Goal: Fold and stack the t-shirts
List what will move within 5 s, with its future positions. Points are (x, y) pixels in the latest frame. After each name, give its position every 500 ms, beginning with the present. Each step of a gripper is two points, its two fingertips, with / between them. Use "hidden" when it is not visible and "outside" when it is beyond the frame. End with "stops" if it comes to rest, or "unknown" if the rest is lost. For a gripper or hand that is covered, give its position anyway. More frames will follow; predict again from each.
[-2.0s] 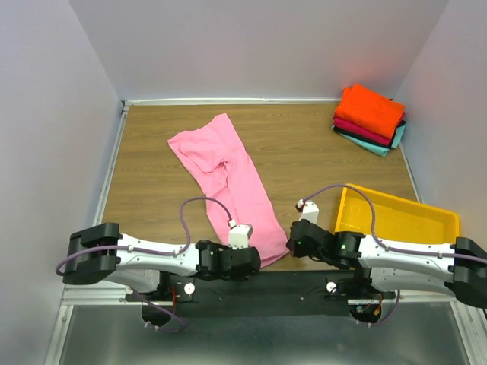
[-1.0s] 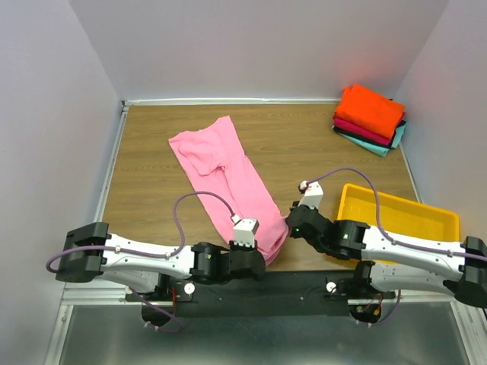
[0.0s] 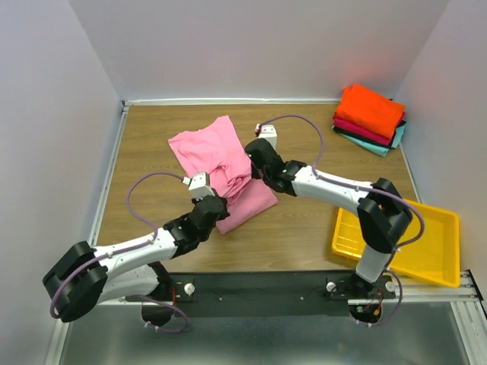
robot's left gripper: (225, 199)/(225, 199) (214, 189)/(214, 189) (195, 188)/(212, 182) (194, 181)/(217, 175) (202, 201)/(224, 196) (206, 208)/(228, 203) (207, 215)/(229, 210) (207, 220)/(230, 215) (210, 222)/(230, 218) (216, 225)/(230, 222) (220, 225)/(229, 223)
robot's right gripper: (257, 165)/(257, 165) (246, 162)/(246, 162) (238, 159)/(252, 156) (239, 154)/(261, 150) (258, 184)/(274, 181) (259, 191)/(272, 189) (265, 194)/(269, 193) (265, 199)/(271, 198) (266, 198)/(266, 198) (271, 197)/(271, 197) (275, 196)/(275, 196)

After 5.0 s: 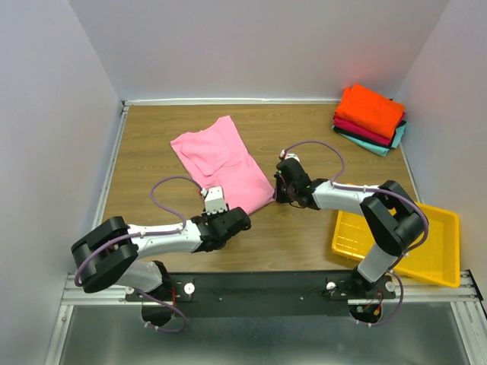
pink t-shirt: (222, 170) (226, 170) (238, 171) (252, 179) (254, 179) (257, 179) (257, 174) (256, 168) (254, 162) (245, 158) (245, 158)
robot's left gripper: (221, 225)/(228, 223) (229, 223)/(229, 223) (236, 222)/(236, 222) (242, 227)/(242, 227) (246, 222)/(246, 222) (246, 215)/(246, 215) (241, 192)/(241, 192) (236, 180)/(236, 180) (229, 168)/(229, 168) (199, 163)/(219, 158) (202, 165)/(222, 160)
robot's right gripper: (275, 196)/(275, 196) (277, 195)/(277, 195) (287, 195)/(287, 195) (292, 216)/(292, 216) (299, 215)/(299, 215) (303, 186)/(303, 186) (294, 158)/(294, 158) (284, 140)/(284, 140) (270, 128)/(270, 128) (242, 120)/(264, 118) (268, 115)/(288, 114)

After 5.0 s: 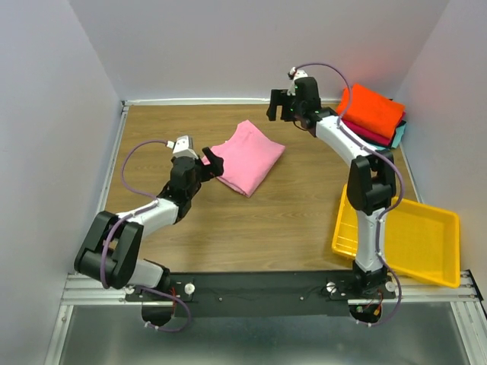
pink t-shirt: (245, 158) (245, 158) (247, 158) (252, 156) (255, 155) (256, 155) (263, 142) (284, 117) (305, 103) (322, 95) (356, 78)
robot's left gripper: (201, 164)/(221, 158) (215, 174)/(234, 171) (219, 173)/(236, 171) (224, 171)/(236, 170) (228, 169)/(238, 169) (228, 168)/(244, 169) (226, 164)/(243, 165) (225, 169)/(242, 171) (225, 175)/(242, 176) stops
robot's right gripper: (266, 114)/(287, 113) (274, 125)/(291, 126) (269, 138)/(284, 139) (267, 144)/(280, 146) (267, 146)/(275, 147) (272, 151)/(272, 151) (284, 137)/(284, 137) (300, 103)/(300, 103) (319, 89)/(319, 89) (334, 80)/(334, 80) (368, 66)/(368, 66)

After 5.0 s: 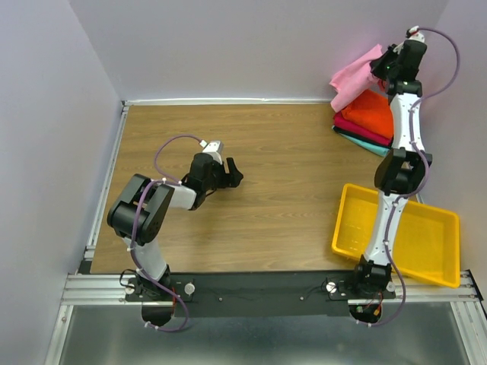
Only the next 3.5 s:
pink t-shirt: (358, 77) (364, 87) (366, 95) (367, 98) (369, 102) (371, 103) stops
robot's left gripper: (226, 175)/(242, 176) (226, 176)/(242, 176) (227, 176)/(243, 177) (227, 176)/(243, 177) (228, 180)/(244, 182) (227, 174)/(243, 176) (212, 147)/(233, 149) (199, 139)/(223, 139)
robot's right gripper: (371, 64)/(371, 64) (381, 73)/(381, 73) (384, 89)/(384, 89) (387, 93)/(387, 93) (391, 114)/(396, 118) (385, 108)/(402, 123) (377, 108)/(398, 123) (318, 152)/(340, 157)

